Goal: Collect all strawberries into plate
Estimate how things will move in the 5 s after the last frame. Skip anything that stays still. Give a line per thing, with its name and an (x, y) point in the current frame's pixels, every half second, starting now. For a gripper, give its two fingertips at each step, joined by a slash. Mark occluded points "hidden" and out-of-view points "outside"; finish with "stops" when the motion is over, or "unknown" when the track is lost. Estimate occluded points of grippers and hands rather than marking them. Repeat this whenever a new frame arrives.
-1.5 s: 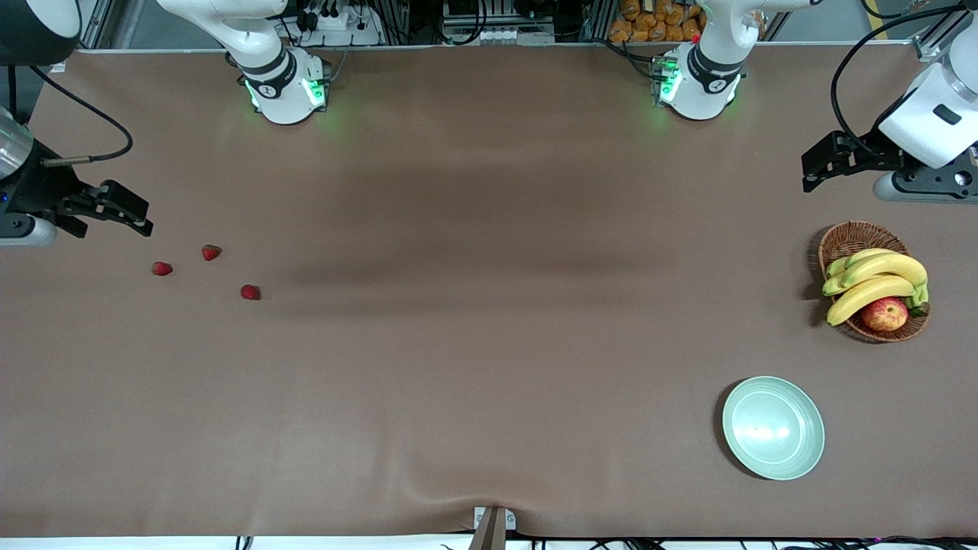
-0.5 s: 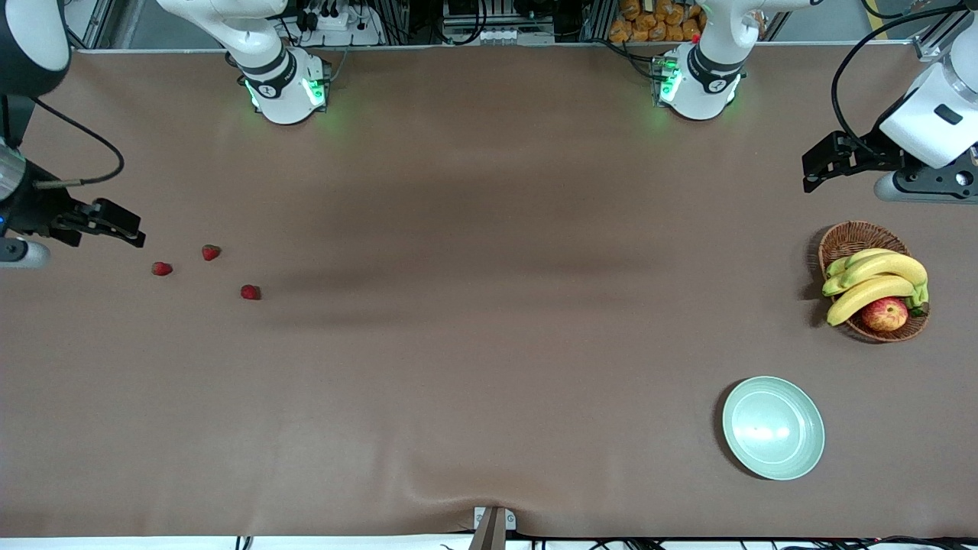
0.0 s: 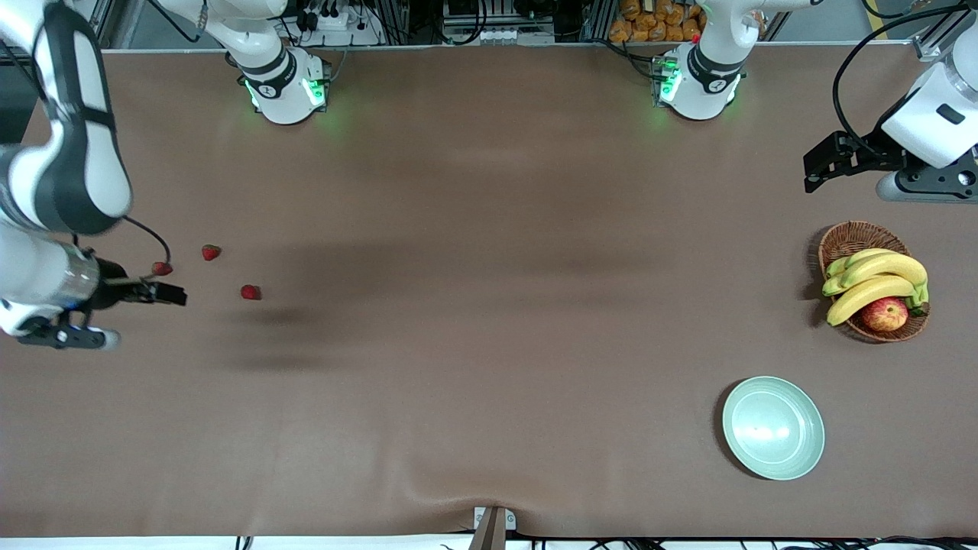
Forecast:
red strawberry: (251, 292) hidden hidden hidden hidden hidden hidden (397, 304) (443, 299) (510, 288) hidden
robot's left gripper: (808, 189)/(875, 191) (810, 189)/(878, 191) (809, 189)/(876, 191) (810, 190)/(878, 192) (810, 190)/(878, 192) (810, 190)/(877, 192) (810, 191)/(878, 193) (811, 191)/(878, 193) (813, 192)/(880, 193) (796, 220)/(858, 222) (774, 279)/(831, 279)
robot's right gripper: (136, 298)/(184, 301) (187, 294)/(228, 298) (213, 286)/(251, 290) (233, 288)/(265, 291) (245, 292)/(259, 294) (237, 295)/(251, 297) (281, 299)/(295, 303) (360, 293)/(373, 299) (454, 299)/(465, 308) (508, 279)/(518, 288) (500, 276)/(526, 299)

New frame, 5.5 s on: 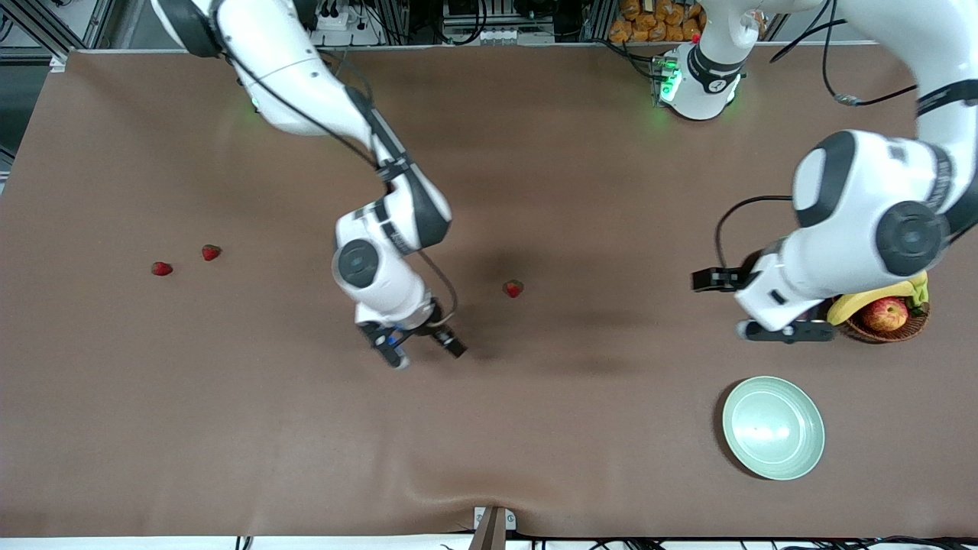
red strawberry: (513, 287) (513, 287) hidden hidden hidden hidden hidden hidden (759, 367) (778, 388) (775, 402)
red strawberry: (211, 252) hidden (211, 252) hidden hidden hidden hidden hidden (212, 261) (256, 273) (338, 281)
robot's left gripper: (697, 287)/(747, 288) (567, 279)/(614, 276) (498, 299)/(538, 294) (486, 290)/(525, 287) (492, 293)/(527, 290) (498, 292)/(525, 289) (508, 290)/(521, 289) (587, 329)/(600, 323) (780, 377)/(788, 365) (775, 396)/(783, 384) (777, 418)/(789, 397)
robot's right gripper: (432, 323)/(459, 350) (325, 336)/(356, 361) (210, 334)/(248, 350) (175, 312)/(212, 321) (180, 273)/(215, 280) (194, 248)/(225, 255) (205, 244)/(222, 247) (206, 248)/(217, 250) (200, 252)/(210, 254) (259, 265)/(271, 270) (347, 275)/(357, 283)

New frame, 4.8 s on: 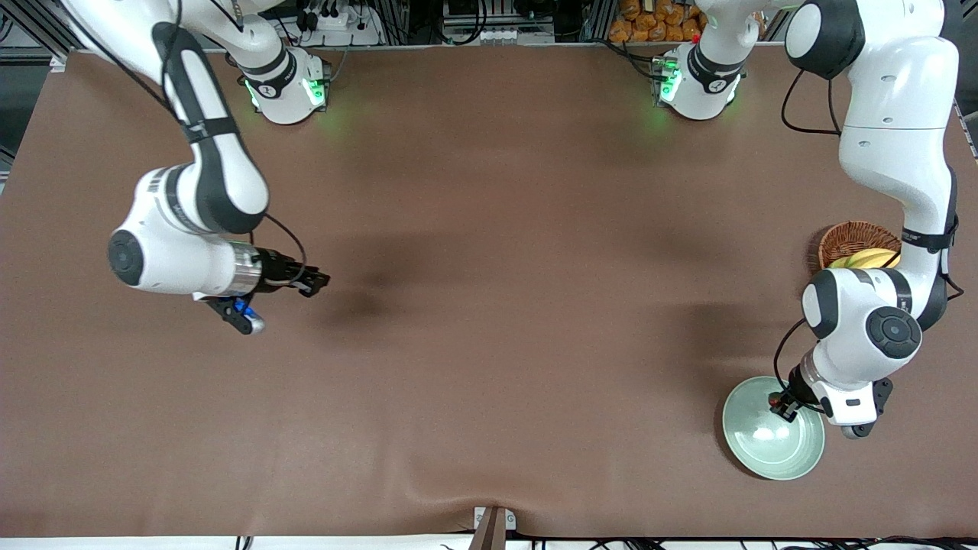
red strawberry: (315, 281) (384, 281) (453, 280) (506, 280) (506, 280) (506, 280) hidden hidden hidden hidden hidden
robot's left gripper: (776, 411)/(784, 398) (782, 429)/(801, 394) (725, 397)/(753, 366) (624, 355)/(661, 335) (575, 339)/(614, 324) (517, 309)/(556, 300) (492, 283)/(531, 279) (492, 280)/(529, 277) (494, 279)/(523, 277) (499, 283)/(521, 282) (505, 284)/(517, 283)
robot's right gripper: (316, 272)/(326, 279) (415, 275)/(423, 284) (499, 269)/(507, 278) (506, 271)/(518, 285) (463, 275)/(488, 305) (364, 299)/(394, 327) (251, 305)/(286, 325) (180, 296)/(219, 308) (147, 272)/(185, 278) (121, 259)/(158, 263) (134, 267)/(169, 270)

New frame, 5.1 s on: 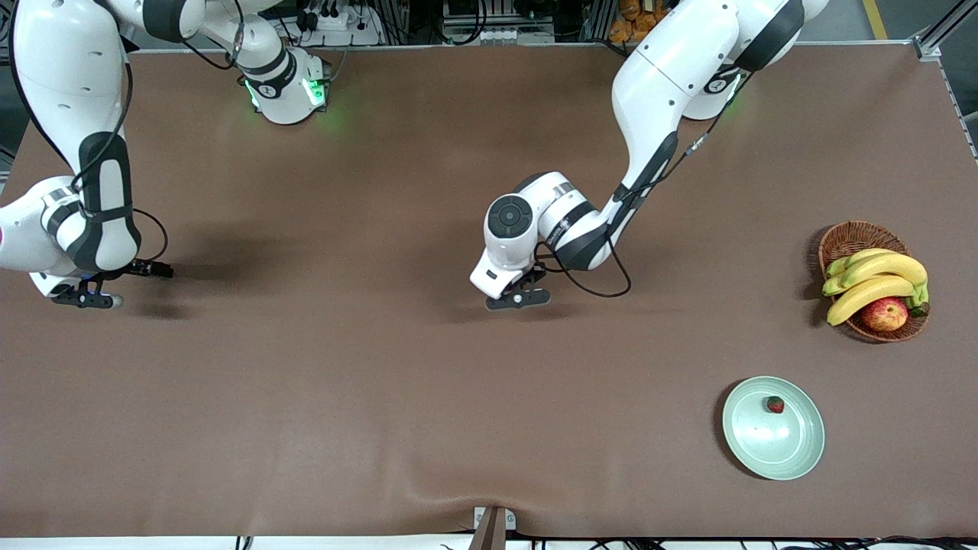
red strawberry: hidden (631, 362) (729, 386) (774, 422) (788, 469) (767, 443) stops
red strawberry: hidden hidden hidden (211, 287) (285, 296) (382, 291) (469, 278) (489, 278) hidden hidden hidden
robot's left gripper: (506, 286)/(518, 284) (625, 359)/(637, 351) (757, 396)/(764, 385) (776, 426)/(781, 414) (780, 448)/(794, 418) (767, 439)/(785, 407) (713, 395)/(742, 368) (674, 362)/(709, 339) (636, 341)/(676, 325) (591, 326)/(627, 306) (513, 293)/(539, 265)
robot's right gripper: (138, 270)/(170, 273) (153, 269)/(169, 271) (163, 271)/(176, 272) (198, 290)/(211, 292) (278, 294)/(289, 300) (376, 287)/(387, 297) (465, 276)/(474, 285) (488, 273)/(496, 283) (489, 264)/(509, 287) (455, 294)/(476, 324) (402, 310)/(425, 344)

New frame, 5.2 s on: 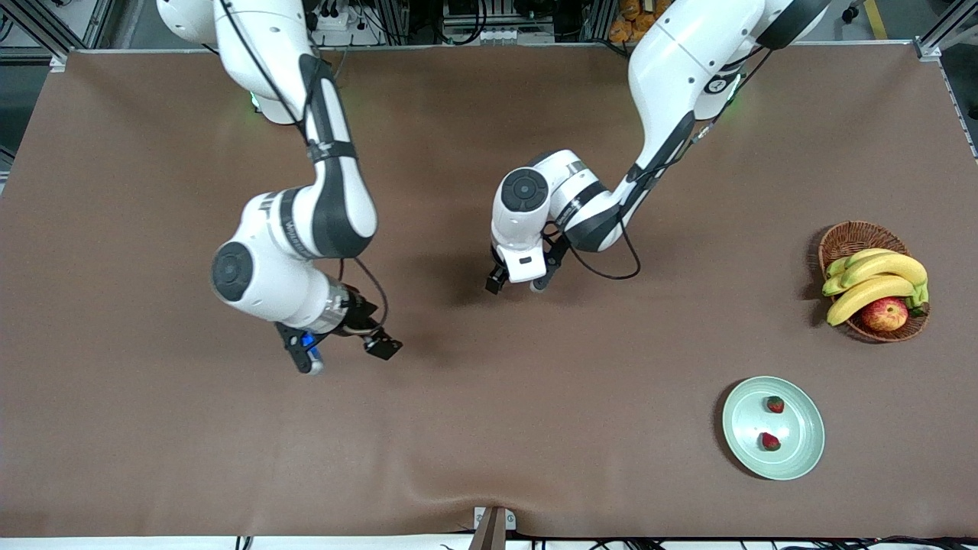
red strawberry: hidden hidden hidden hidden hidden (651, 377) (725, 385) (762, 395) (752, 402) stops
robot's left gripper: (497, 286)/(516, 254) (502, 299)/(507, 263) (498, 294)/(503, 258) (500, 287)/(502, 272) (506, 296)/(508, 284) (617, 372)/(617, 358) (761, 398)/(759, 383) (765, 405)/(764, 391) (773, 425)/(772, 389) (808, 414)/(820, 368) (787, 325)/(825, 292)
robot's right gripper: (373, 312)/(396, 346) (270, 315)/(298, 345) (152, 300)/(191, 314) (97, 259)/(146, 267) (75, 206)/(124, 214) (65, 195)/(117, 206) (46, 218)/(98, 231) (50, 216)/(103, 230) (52, 217)/(105, 229) (56, 217)/(110, 229) (67, 218)/(122, 229)

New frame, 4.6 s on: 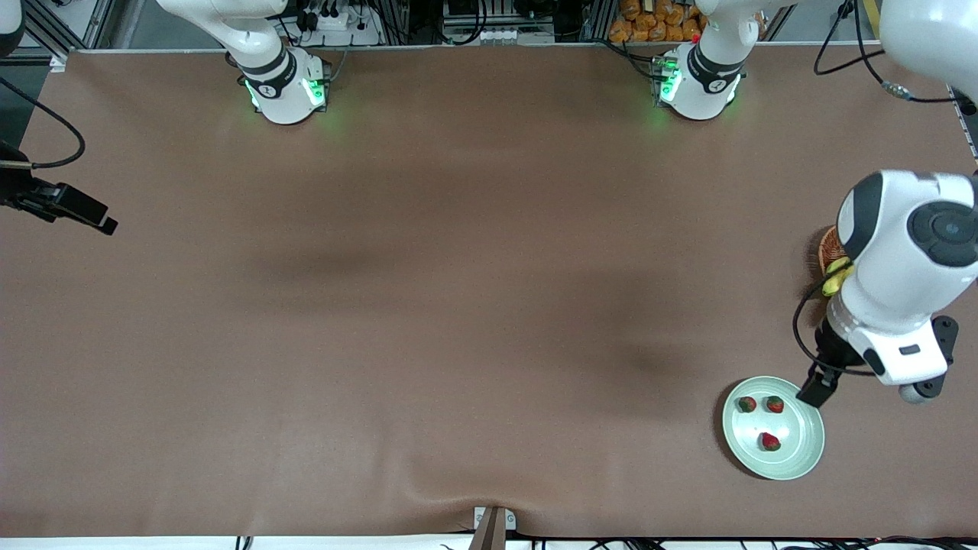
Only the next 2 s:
robot's left gripper: (804, 398)/(822, 354) (775, 303)/(818, 275) (780, 211)/(841, 209) (782, 194)/(846, 196) (774, 192)/(838, 196)

